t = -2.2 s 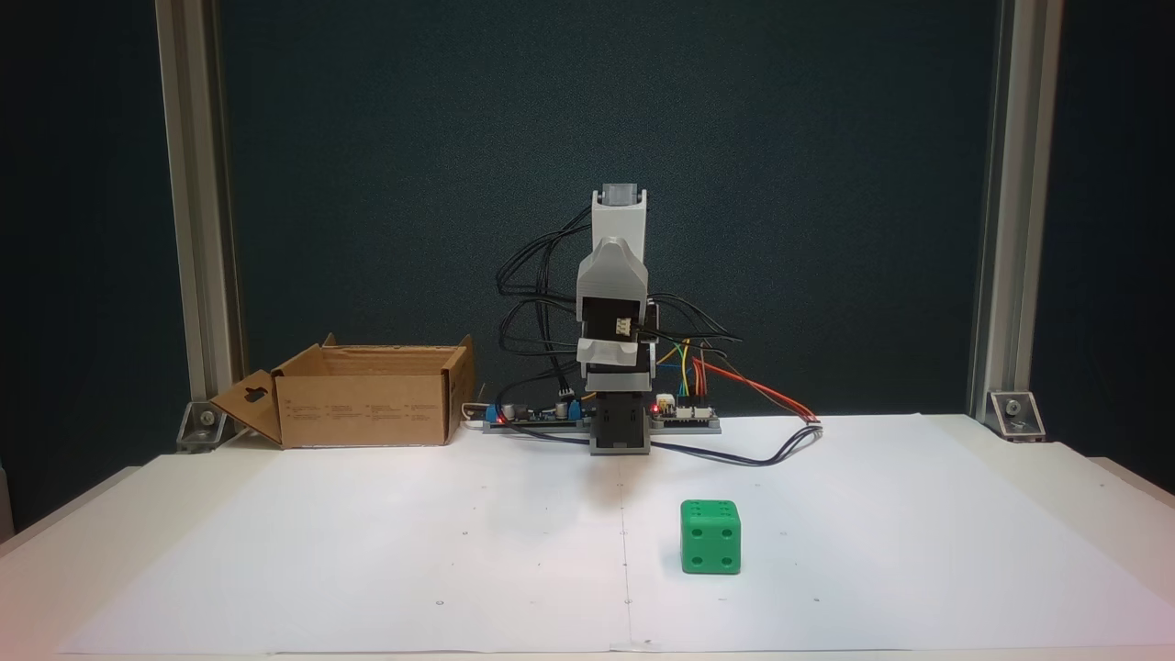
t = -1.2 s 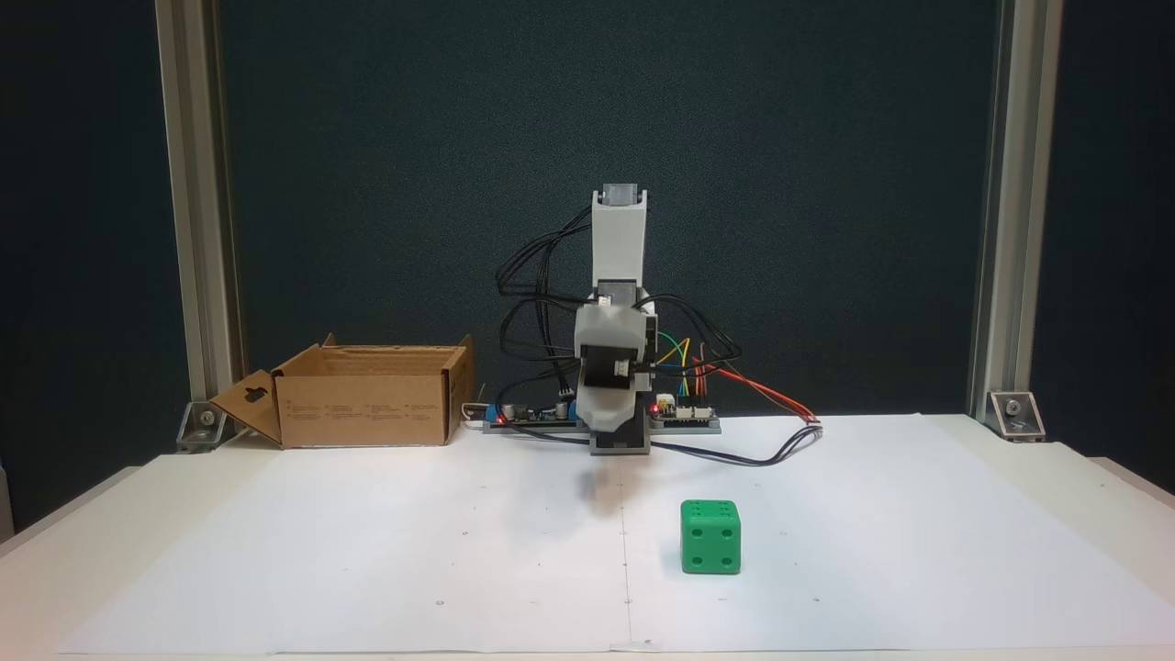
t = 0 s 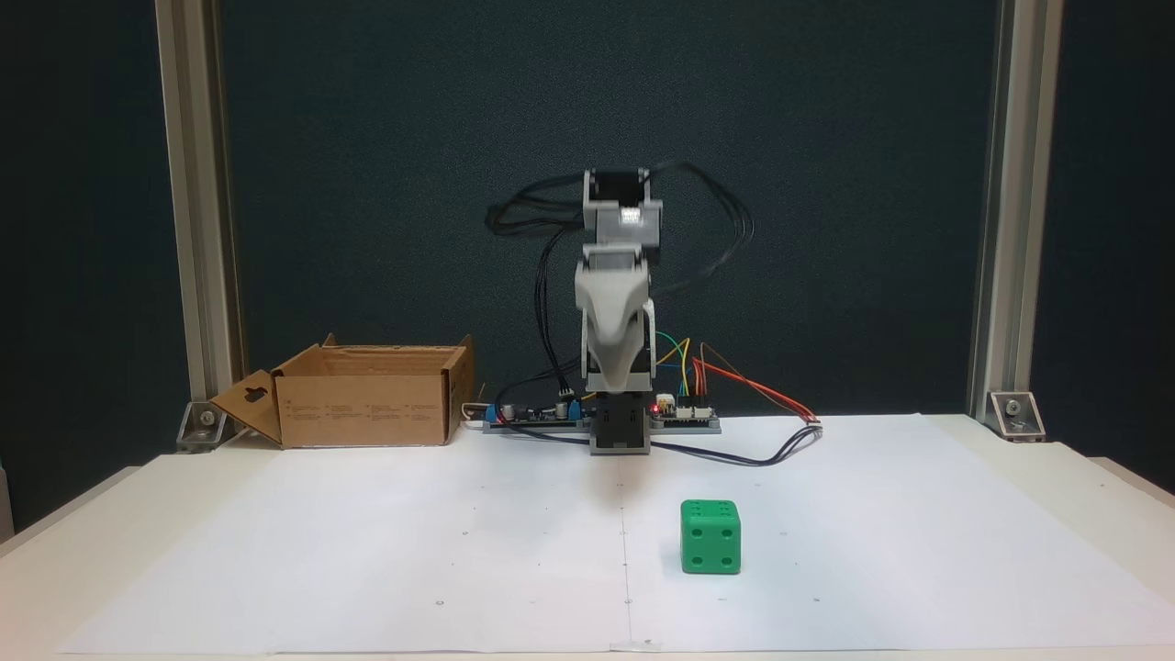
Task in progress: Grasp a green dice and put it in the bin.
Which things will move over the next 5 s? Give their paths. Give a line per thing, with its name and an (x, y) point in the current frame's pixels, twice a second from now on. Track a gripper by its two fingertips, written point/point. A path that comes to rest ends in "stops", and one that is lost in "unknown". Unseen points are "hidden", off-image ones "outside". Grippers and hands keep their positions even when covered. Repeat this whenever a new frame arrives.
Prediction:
gripper: (616, 346)/(622, 378) (640, 333)/(643, 357) (665, 381)/(666, 389) (706, 418)/(700, 417) (708, 436)/(707, 431) (708, 489)/(709, 470) (709, 520)/(714, 495) (709, 534)/(714, 505) (708, 558)/(713, 524) (707, 575)/(713, 538) (709, 580)/(714, 543)

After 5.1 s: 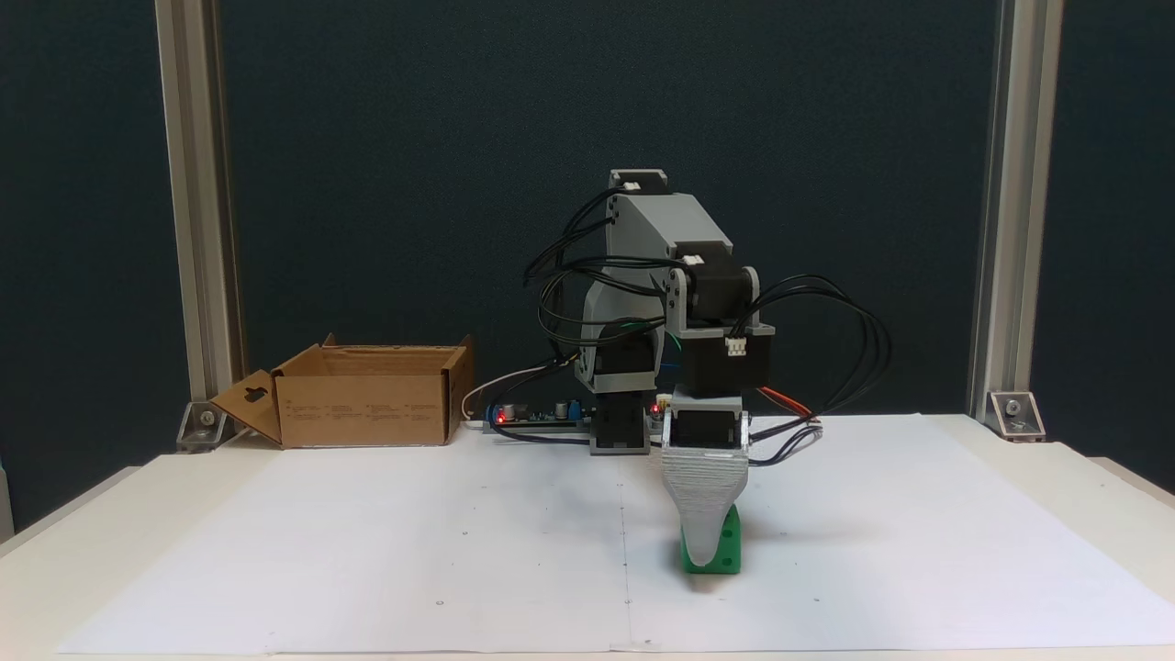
green dice: (711, 536) (711, 536) (711, 536) (709, 534) (677, 430) (618, 359) (504, 336) (406, 314) (392, 343) hidden hidden
gripper: (709, 582)/(714, 545) (709, 591)/(713, 556) (710, 592)/(714, 561) (711, 585)/(714, 565) (681, 518)/(690, 507) (642, 380)/(657, 387) (455, 354)/(487, 366) (345, 321)/(377, 333) (381, 335)/(409, 340) (357, 388)/(384, 393) (320, 353)/(371, 367)

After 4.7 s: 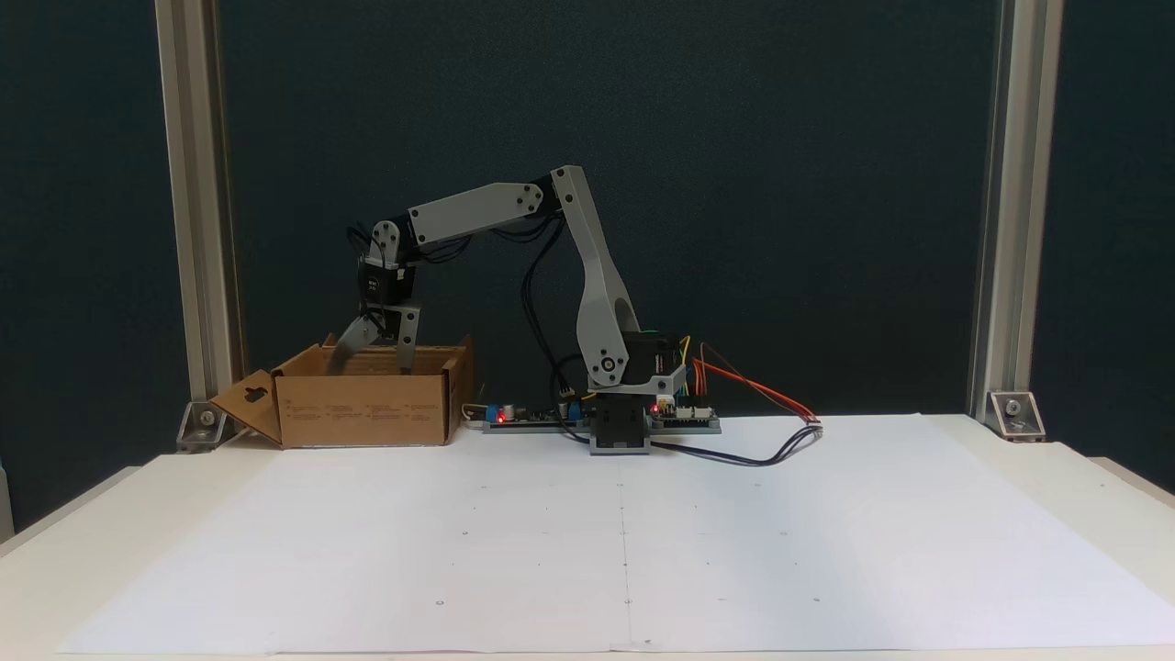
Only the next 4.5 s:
gripper: (339, 380)/(382, 389) (292, 300)/(343, 327) (304, 277)/(365, 322) (535, 304)/(555, 353) (636, 226)/(634, 308) (639, 292)/(637, 370) (636, 274)/(636, 356) (636, 286)/(636, 365) stops

